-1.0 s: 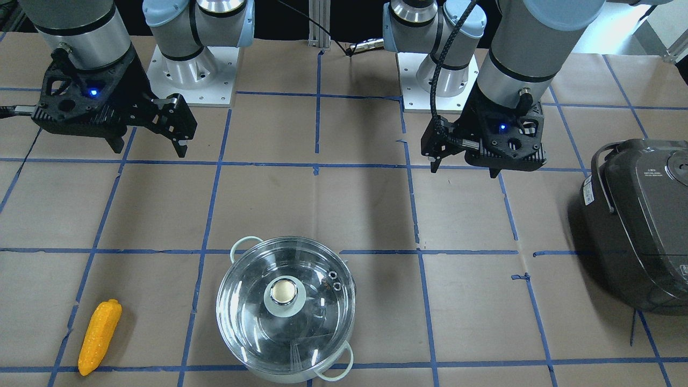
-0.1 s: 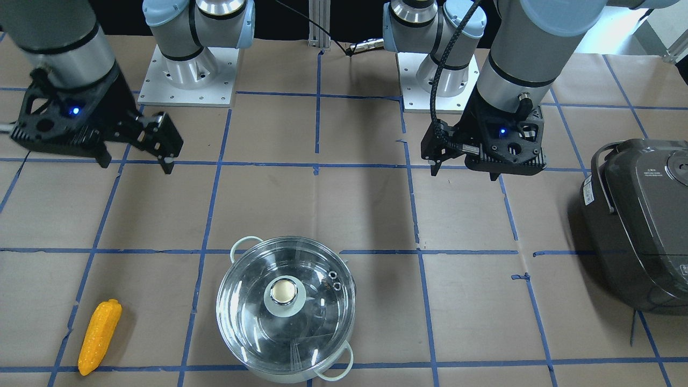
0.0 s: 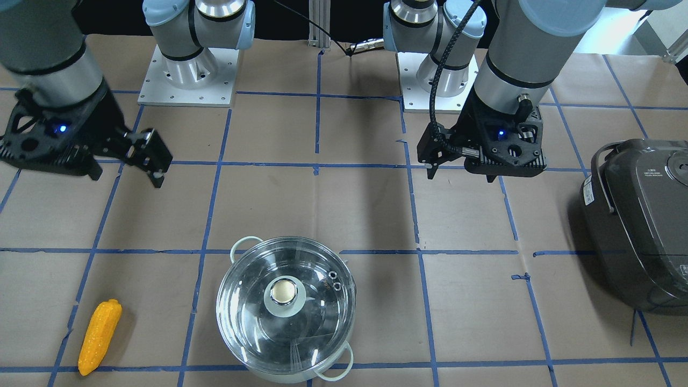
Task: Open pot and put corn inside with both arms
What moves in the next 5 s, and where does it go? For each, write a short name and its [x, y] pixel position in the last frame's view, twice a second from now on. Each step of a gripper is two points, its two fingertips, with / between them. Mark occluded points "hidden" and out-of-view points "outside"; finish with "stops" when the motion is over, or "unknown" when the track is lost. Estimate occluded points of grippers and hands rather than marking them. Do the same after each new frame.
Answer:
yellow corn cob: [99, 336] [99, 336] [99, 336] [99, 336] [97, 337] [95, 337] [94, 335] [95, 323] [148, 332] [220, 345] [250, 336]
glass pot lid: [285, 305] [285, 305] [285, 305] [285, 305] [284, 306] [283, 306] [290, 304] [337, 292] [404, 296] [459, 308] [470, 312]
robot's left gripper: [482, 180]/[429, 177] [398, 217]/[341, 213] [323, 259]/[266, 256] [308, 278]/[255, 276] [307, 284]/[254, 282] [305, 287]/[255, 285] [294, 288]/[267, 287] [324, 258]/[294, 256] [431, 279]/[401, 275] [481, 297]/[458, 292] [494, 303]/[471, 299]
robot's right gripper: [160, 190]/[104, 183] [137, 262]/[88, 253] [117, 308]/[71, 300] [119, 332]/[75, 326] [121, 332]/[86, 327] [120, 332]/[93, 328] [108, 330]/[88, 328] [102, 314]/[80, 313] [156, 318]/[131, 320] [265, 329]/[242, 333] [301, 320]/[280, 323]

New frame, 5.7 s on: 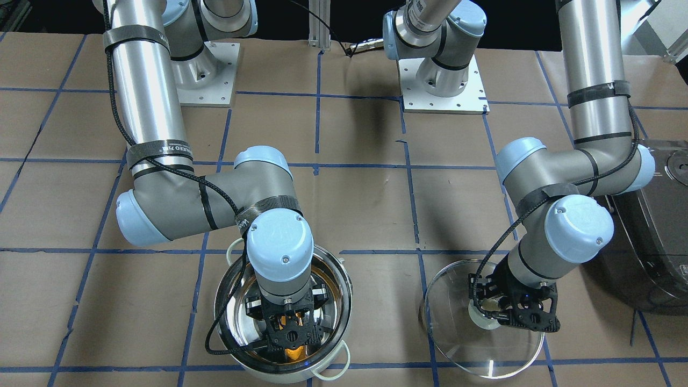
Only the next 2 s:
robot's left gripper: [498, 306]/[476, 303] [500, 306]/[477, 303] [511, 306]/[470, 300] [510, 283]/[464, 278] [500, 216]/[445, 211]
robot's right gripper: [302, 312]/[279, 316] [299, 292]/[252, 299] [229, 204]/[168, 207] [190, 154]/[128, 154] [181, 141]/[120, 141]

